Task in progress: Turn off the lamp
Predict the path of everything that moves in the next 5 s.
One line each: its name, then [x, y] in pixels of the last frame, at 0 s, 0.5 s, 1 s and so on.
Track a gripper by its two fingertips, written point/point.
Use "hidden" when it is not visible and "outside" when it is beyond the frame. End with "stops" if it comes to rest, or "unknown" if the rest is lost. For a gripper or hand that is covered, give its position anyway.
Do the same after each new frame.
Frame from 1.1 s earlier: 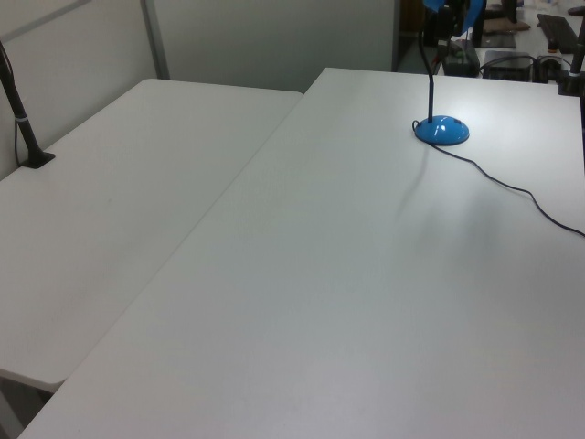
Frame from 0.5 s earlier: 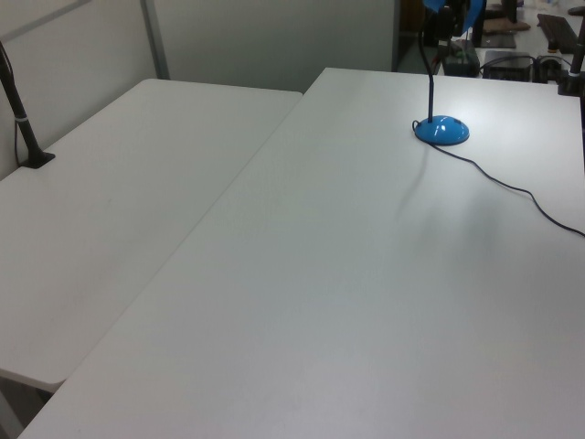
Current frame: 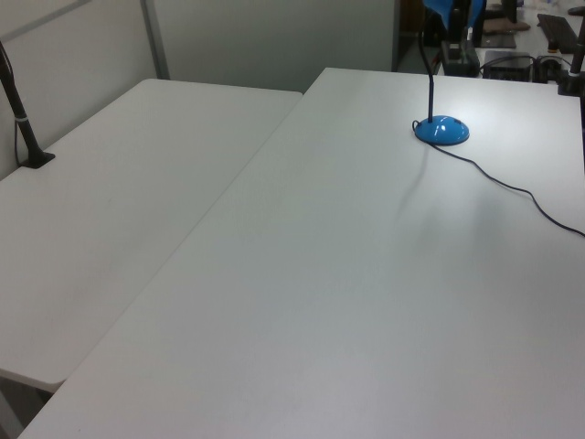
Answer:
gripper: [462, 39]/[456, 58] [496, 29]/[508, 43] [502, 72]/[503, 75] [492, 96]/[492, 96] [479, 109]/[479, 109] [461, 118]/[461, 118] [456, 118]/[456, 119] [461, 121]/[461, 121] [463, 122]/[463, 123] [505, 113]/[505, 113] [521, 53]/[521, 53]

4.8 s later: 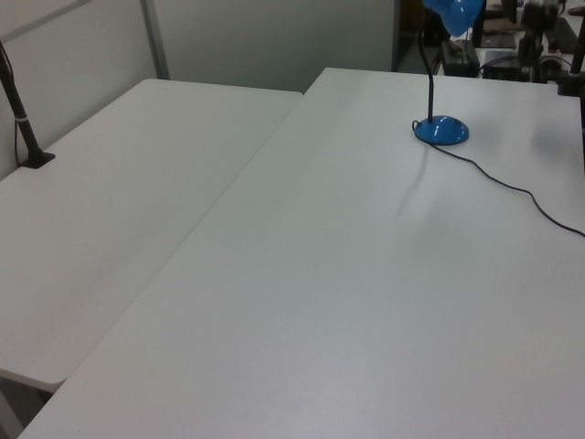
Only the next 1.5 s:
gripper: [523, 78]/[523, 78] [498, 36]/[498, 36] [464, 46]/[463, 47] [449, 40]/[441, 53]

